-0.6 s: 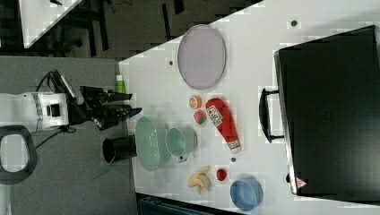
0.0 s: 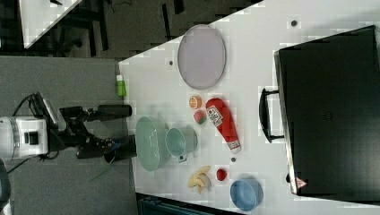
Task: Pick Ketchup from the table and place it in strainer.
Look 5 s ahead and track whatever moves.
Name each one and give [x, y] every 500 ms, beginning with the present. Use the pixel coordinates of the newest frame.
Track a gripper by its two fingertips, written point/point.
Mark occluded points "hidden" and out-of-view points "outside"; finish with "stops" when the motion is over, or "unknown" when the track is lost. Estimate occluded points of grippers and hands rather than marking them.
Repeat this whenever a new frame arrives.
red ketchup bottle: [223, 123] [223, 123] [223, 123] [223, 123] [223, 123] [222, 125] [212, 128] [185, 131] [153, 140] [135, 145] [142, 145]
black robot gripper: [115, 113]/[122, 143] [155, 110]/[163, 125] [188, 107]/[196, 111] [197, 109]/[207, 112] [206, 110]/[219, 113] [215, 113]/[227, 116] [211, 117]/[218, 120] [185, 121]/[191, 123] [152, 131]/[159, 133] [135, 138]/[141, 140] [144, 141]/[150, 143]

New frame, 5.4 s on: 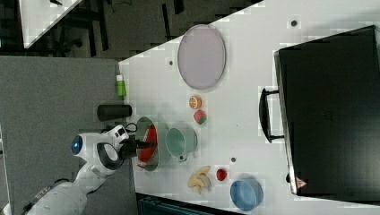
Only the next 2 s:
black robot gripper: [151, 143]/[156, 145] [141, 135]/[138, 153] [132, 127]/[134, 151] [123, 119]/[129, 149] [118, 115]/[126, 148]

